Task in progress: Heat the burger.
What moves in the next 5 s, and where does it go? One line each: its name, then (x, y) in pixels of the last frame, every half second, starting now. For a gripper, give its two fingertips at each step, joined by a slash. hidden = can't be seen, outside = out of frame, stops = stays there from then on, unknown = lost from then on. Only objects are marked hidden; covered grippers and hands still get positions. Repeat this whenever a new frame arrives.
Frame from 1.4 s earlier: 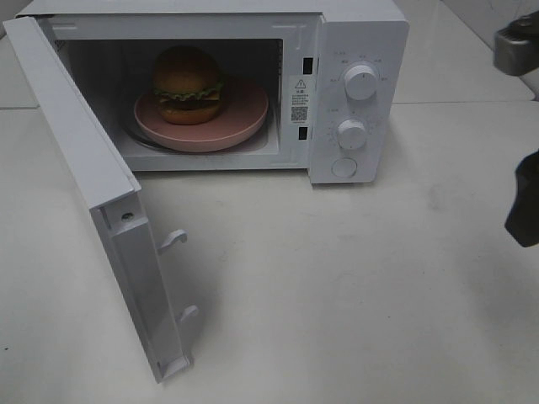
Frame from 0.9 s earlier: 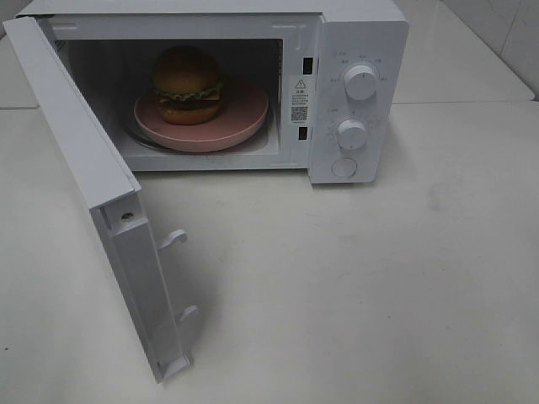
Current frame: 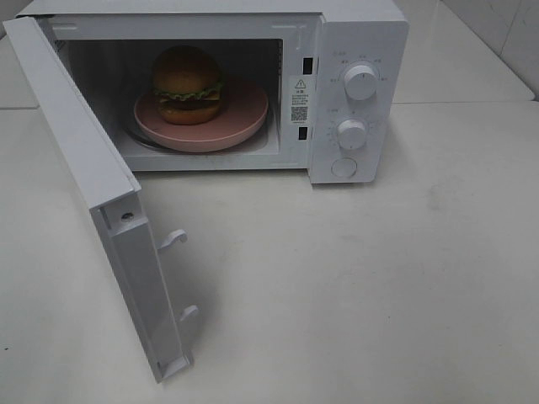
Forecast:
white microwave door: (96, 190) (96, 190) (96, 190) (96, 190) (96, 190) (96, 190) (96, 190) (96, 190) (96, 190) (96, 190) (130, 167)
left gripper: outside outside outside outside outside outside outside outside outside (53, 163)/(57, 170) (84, 131)/(89, 137)

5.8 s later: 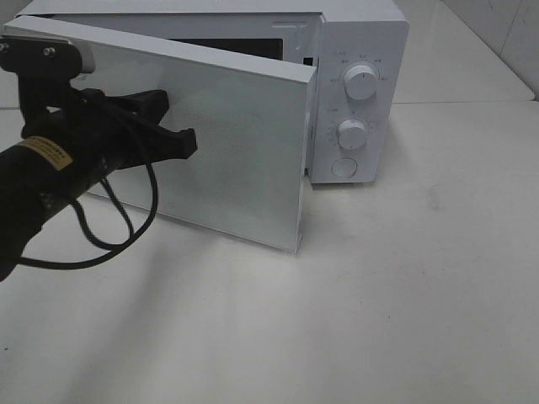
white microwave door: (173, 133) (175, 119) (178, 104) stops
left gripper: (158, 97)/(165, 101) (190, 88)/(197, 91) (221, 79)/(229, 81) (249, 125)/(255, 128) (276, 171)/(281, 176) (245, 202)/(250, 203) (126, 209)/(133, 200) outside outside outside outside

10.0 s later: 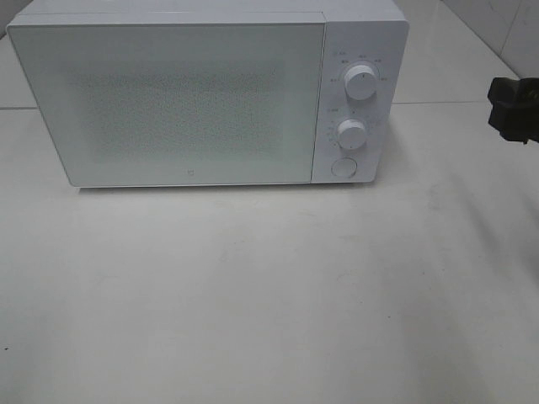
right gripper: (493, 89)/(524, 84) (452, 122)/(520, 117) (399, 153)/(473, 150) (372, 164)/(442, 162) (352, 165)/(417, 164) (337, 146)/(393, 146) (329, 132)/(379, 132) (335, 133)/(371, 133) (338, 133)/(366, 134) (338, 132)/(366, 135) (340, 128)/(364, 139)

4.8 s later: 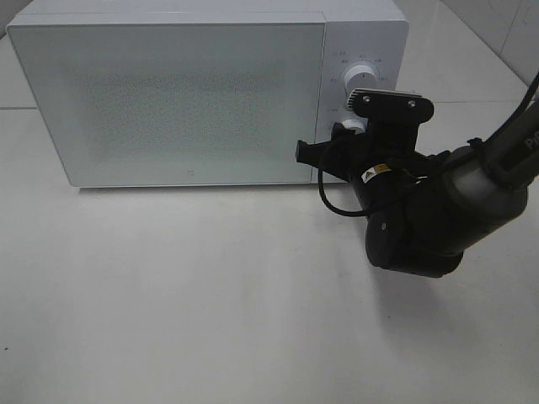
right gripper: (339, 130)/(365, 136) (342, 125)/(362, 142) (347, 122)/(358, 146) (351, 120)/(352, 147) (356, 120)/(347, 150) (356, 120)/(347, 150) (356, 120)/(347, 150) (358, 115)/(348, 167) (351, 129)/(360, 187) (355, 176)/(362, 155) (378, 210)/(375, 184)

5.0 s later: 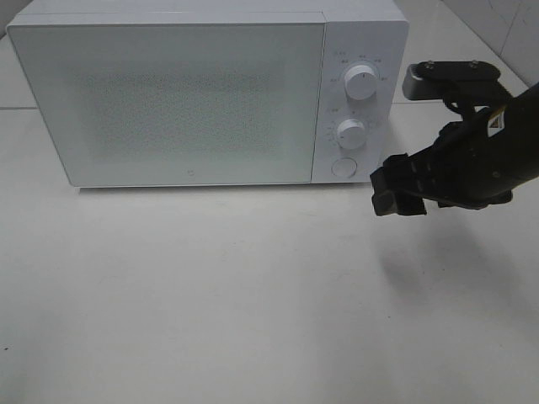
right gripper: (378, 210)/(375, 184) (457, 208)/(453, 191) (519, 213)/(511, 193) outside outside outside outside outside outside (495, 63)/(508, 54) (494, 71)/(526, 66)

